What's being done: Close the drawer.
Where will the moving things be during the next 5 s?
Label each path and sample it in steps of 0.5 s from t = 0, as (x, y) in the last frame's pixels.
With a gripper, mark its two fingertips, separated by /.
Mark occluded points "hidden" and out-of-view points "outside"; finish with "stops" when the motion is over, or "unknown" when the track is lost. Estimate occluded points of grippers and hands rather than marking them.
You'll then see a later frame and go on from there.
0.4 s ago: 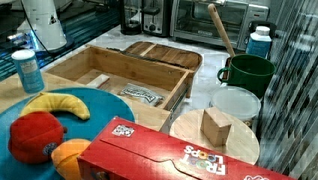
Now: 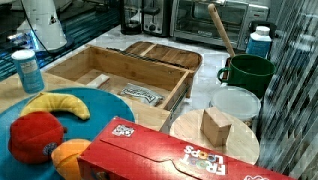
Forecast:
wooden drawer with black handle: (122, 82) (122, 82) (122, 82) (122, 82) (122, 82) (122, 82) (122, 82) (122, 82) (112, 93) (100, 106) (91, 116)
robot gripper: outside outside (152, 22)/(155, 23) (156, 28)/(158, 28) (161, 37)/(164, 37) (164, 45)/(167, 46) (155, 51)/(158, 52) (145, 57)/(148, 58) (134, 68)/(137, 69) (122, 81)/(126, 82) (114, 90)/(118, 91)

